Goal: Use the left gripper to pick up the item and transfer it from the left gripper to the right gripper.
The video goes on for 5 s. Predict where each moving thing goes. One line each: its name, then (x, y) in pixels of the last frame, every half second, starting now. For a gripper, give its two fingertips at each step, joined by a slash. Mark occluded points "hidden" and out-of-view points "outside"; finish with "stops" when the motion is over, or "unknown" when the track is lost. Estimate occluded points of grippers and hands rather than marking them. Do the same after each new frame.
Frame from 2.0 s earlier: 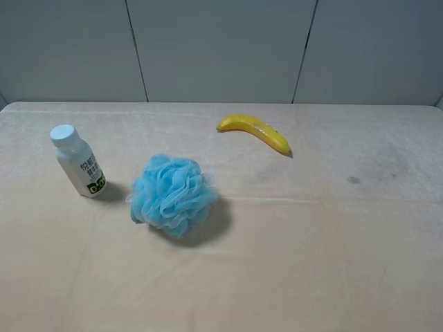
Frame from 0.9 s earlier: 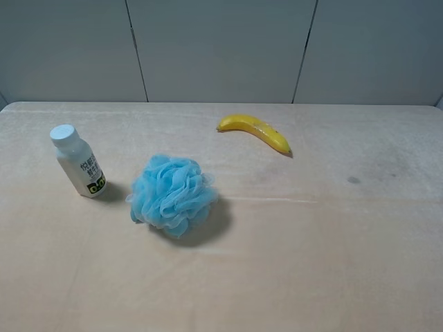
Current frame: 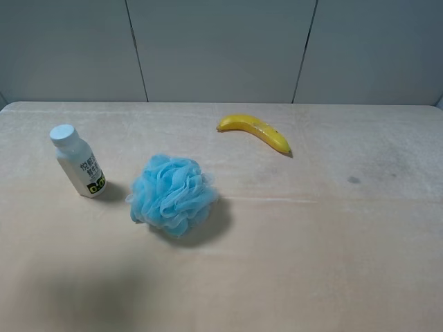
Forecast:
white milk bottle: (80, 163) (80, 163) (80, 163) (79, 162) (72, 152) (63, 118) (130, 120) (197, 121) (258, 123) stops
left gripper: outside (8, 136)/(73, 138) (48, 157)/(103, 163) (61, 158)/(98, 164) (56, 146)/(86, 152) (41, 108)/(79, 114) (106, 112)/(142, 109) (170, 116)/(205, 104) (230, 120)/(264, 100) stops

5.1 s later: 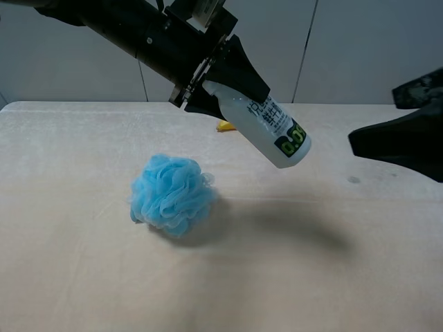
white milk bottle: (261, 124) (261, 117) (263, 112) (264, 108) (266, 101) (266, 98) stops
left gripper: (232, 120)/(266, 99) (235, 115)/(269, 92) (238, 111)/(272, 85) (240, 108)/(274, 81) (243, 105)/(278, 70) (239, 101)/(283, 51) (210, 76)/(251, 24) (135, 36)/(170, 0) outside outside outside
right gripper: (351, 144)/(395, 99) (273, 140)/(311, 93) (260, 143)/(291, 100) (256, 144)/(283, 106) (262, 139)/(278, 112) stops

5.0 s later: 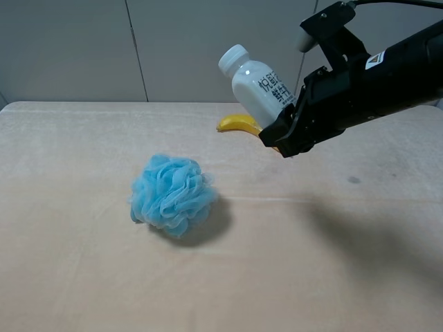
white milk bottle: (266, 96) (266, 95) (303, 105) (336, 124) (350, 157) (346, 178) (344, 179) (341, 182) stops
right gripper: (262, 140)/(278, 113) (261, 139)/(278, 113) (291, 140)/(309, 117) (319, 150)/(338, 131) (335, 177)/(356, 159) (333, 196)/(353, 177) (335, 189)/(362, 173) (343, 171)/(390, 165) (380, 156)/(442, 147) outside outside

